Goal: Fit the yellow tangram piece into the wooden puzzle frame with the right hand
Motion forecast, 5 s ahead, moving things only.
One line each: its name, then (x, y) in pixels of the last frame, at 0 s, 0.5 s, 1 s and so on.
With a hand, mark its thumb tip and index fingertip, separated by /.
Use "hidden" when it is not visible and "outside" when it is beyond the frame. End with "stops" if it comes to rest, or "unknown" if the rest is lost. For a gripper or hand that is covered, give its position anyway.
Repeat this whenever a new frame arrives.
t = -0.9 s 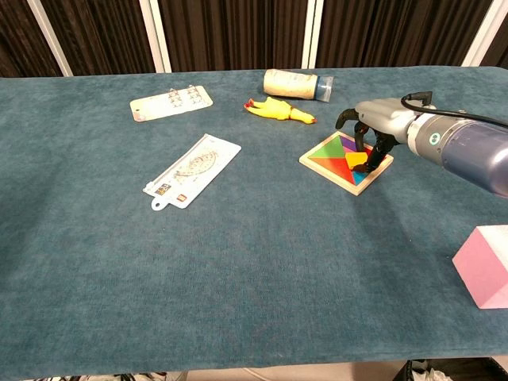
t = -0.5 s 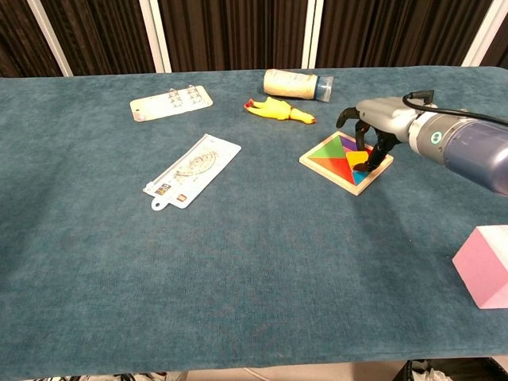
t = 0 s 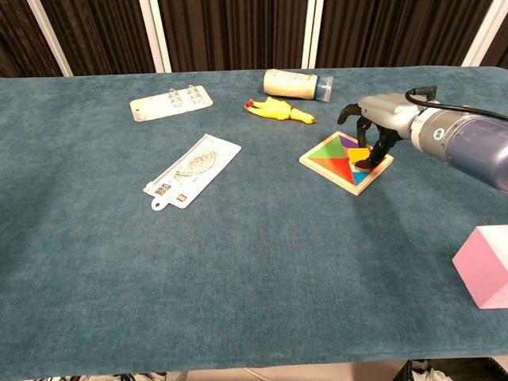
five-fingered robot hand: (356, 164)/(363, 148) (355, 168)/(361, 152) (353, 170)/(359, 154) (352, 170)/(357, 154) (354, 169)/(358, 155) (350, 167)/(351, 149) (342, 171)/(341, 152) (342, 174)/(341, 156) (360, 171)/(363, 151) (414, 144)/(431, 106) (446, 127)/(471, 79)

